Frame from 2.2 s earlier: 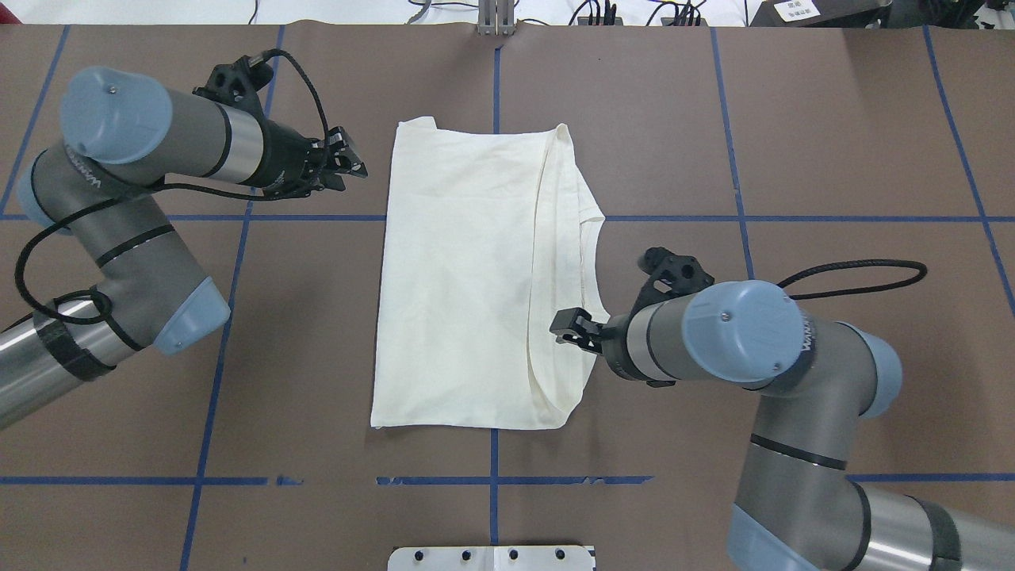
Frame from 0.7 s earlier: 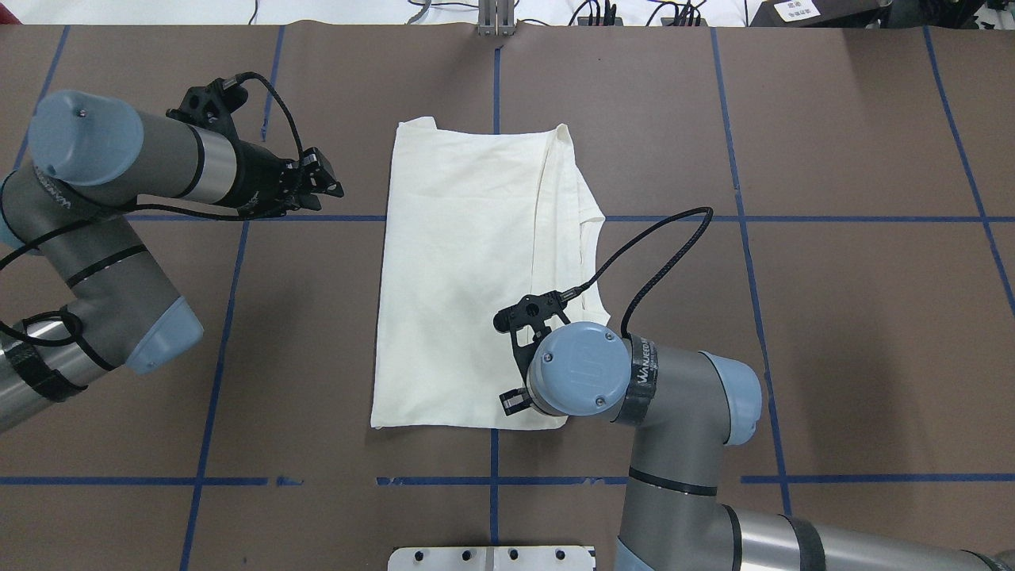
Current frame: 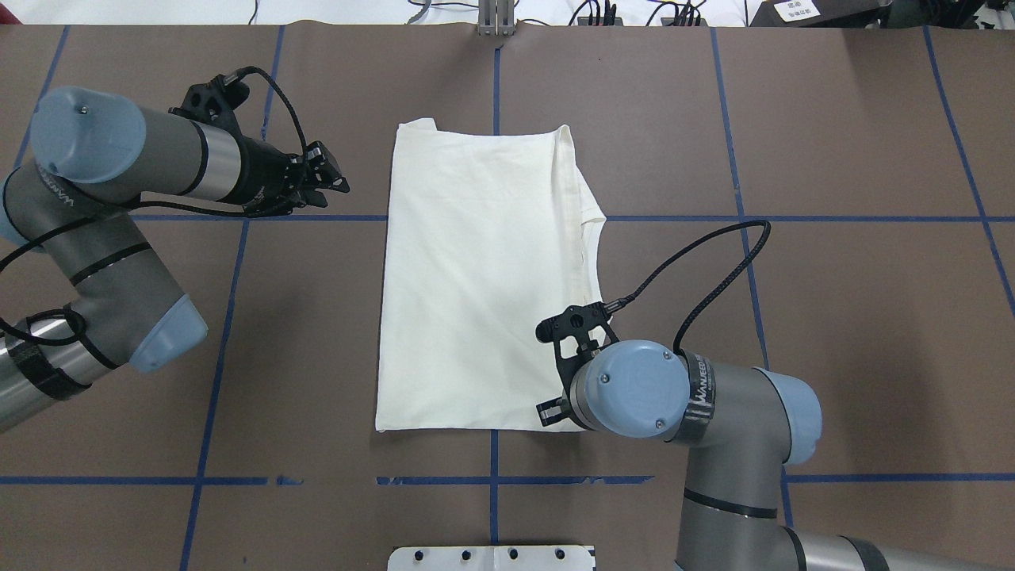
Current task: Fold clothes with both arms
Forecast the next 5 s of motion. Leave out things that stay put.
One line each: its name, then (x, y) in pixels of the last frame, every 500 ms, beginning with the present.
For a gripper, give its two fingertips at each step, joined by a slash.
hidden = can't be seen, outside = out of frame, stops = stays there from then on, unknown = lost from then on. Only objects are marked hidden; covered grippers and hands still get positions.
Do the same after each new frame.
cream white shirt: (485, 281) (491, 298) (492, 300) (492, 300) (492, 300) (492, 300) (492, 300) (492, 300) (494, 301) stops
robot's left gripper: (327, 200)/(347, 186) (329, 198)/(349, 184) (329, 197)/(349, 183) (314, 200)/(334, 186) (303, 207)/(323, 193) (303, 207)/(323, 193) (301, 207)/(322, 193) (300, 207)/(321, 192) (300, 206)/(320, 191) (299, 208)/(320, 193) (330, 287)/(354, 268)
robot's right gripper: (574, 401)/(574, 401) (567, 428)/(582, 425) (537, 412)/(597, 417) (535, 386)/(587, 425) (536, 394)/(582, 440) (541, 401)/(586, 445) (545, 402)/(588, 444) (547, 404)/(585, 441) (561, 422)/(566, 428) (563, 421)/(565, 422) (576, 424)/(578, 426)

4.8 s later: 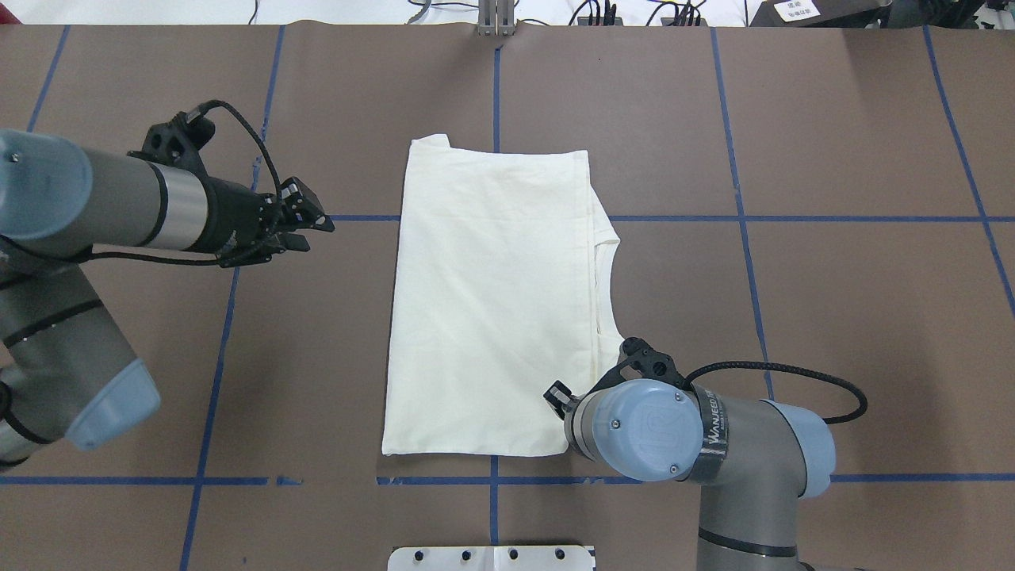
cream white shirt: (500, 303) (502, 304) (503, 305) (503, 305) (503, 305) (506, 306) (505, 314) (504, 299) (505, 272) (504, 264) (501, 256)
robot's left gripper: (310, 243)/(332, 226) (357, 366)/(385, 345) (379, 445)/(408, 424) (380, 450)/(409, 431) (399, 445)/(408, 438) (415, 443)/(417, 442) (437, 467)/(439, 465) (427, 377)/(429, 375) (402, 279)/(403, 278) (398, 230)/(399, 229) (399, 191)/(404, 188)
robot's right gripper: (573, 423)/(575, 425) (578, 425)/(580, 427) (578, 425)/(580, 427) (578, 423)/(580, 425) (577, 424)/(579, 425) (578, 424)/(580, 426) (593, 428)/(595, 430) (598, 336)/(600, 338) (578, 240)/(579, 243) (554, 201)/(556, 203) (551, 193)/(553, 195)

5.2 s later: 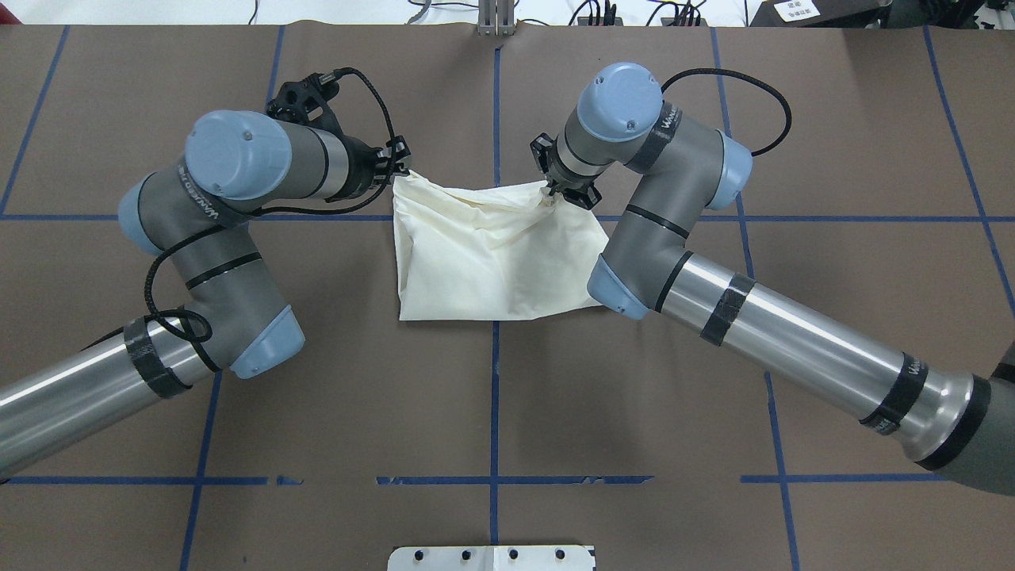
robot's left gripper: (393, 178)/(402, 173) (389, 212)/(389, 212) (405, 259)/(405, 258) (415, 263)/(415, 263) (434, 288)/(434, 288) (450, 334)/(450, 334) (460, 354)/(461, 354) (435, 307)/(446, 302) (425, 311)/(447, 300) (433, 317)/(452, 308) (450, 312)/(455, 309)

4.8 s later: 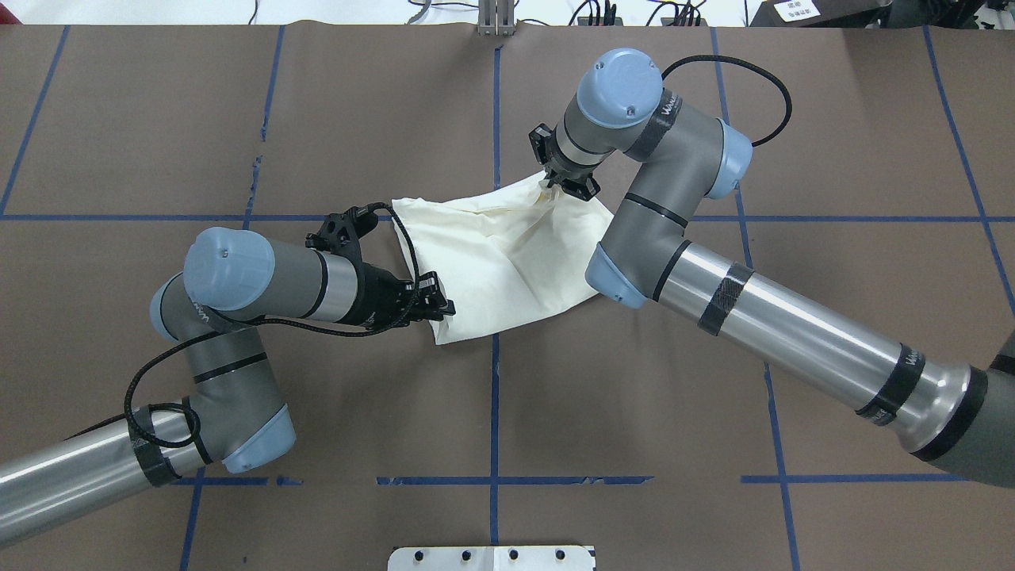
cream white shirt: (507, 259) (512, 261) (515, 271) (515, 271) (516, 268) (516, 265) (516, 260) (512, 242) (508, 225) (544, 199) (557, 190)
robot's left gripper: (441, 315)/(456, 307) (456, 315)/(457, 315) (467, 356)/(468, 356) (463, 366)/(468, 364) (418, 360)/(445, 345) (391, 324)/(416, 307) (388, 319)/(413, 302) (385, 319)/(410, 302) (383, 318)/(408, 301) (381, 318)/(408, 299) (319, 275)/(347, 262)
robot's right gripper: (549, 181)/(551, 183) (553, 183)/(555, 185) (558, 187)/(559, 189) (558, 187)/(561, 190) (539, 165)/(568, 192) (508, 208)/(551, 240) (524, 226)/(539, 234) (520, 193)/(522, 194) (547, 176)/(549, 177) (589, 141)/(599, 148) (669, 97)/(714, 123)

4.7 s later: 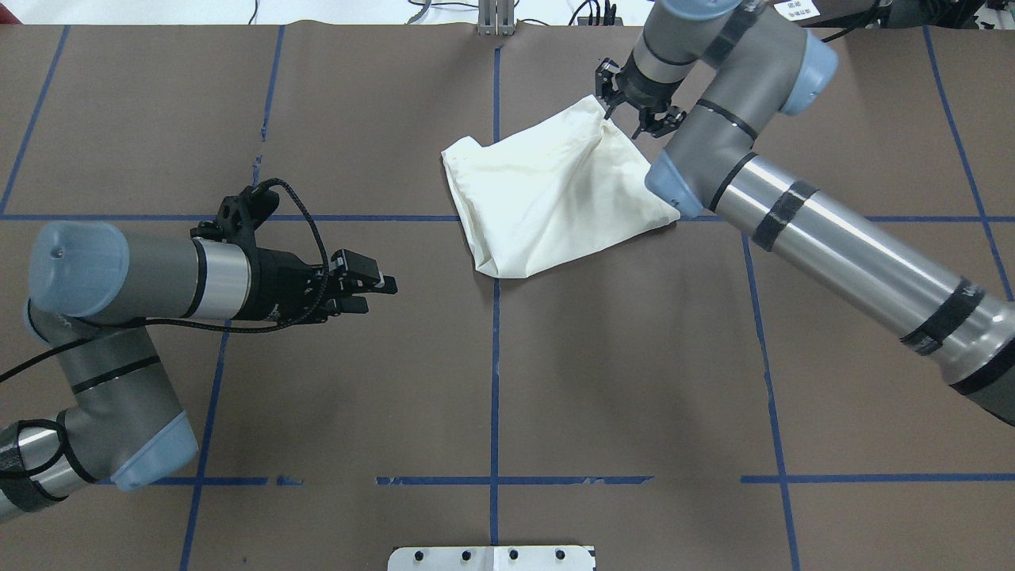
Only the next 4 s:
robot's left gripper: (371, 306)/(398, 288) (275, 251)/(304, 243) (98, 190)/(131, 199) outside outside outside outside outside outside
robot's right gripper: (609, 122)/(629, 136) (718, 95)/(769, 120) (877, 128)/(931, 137) (1002, 187)/outside outside outside outside outside outside

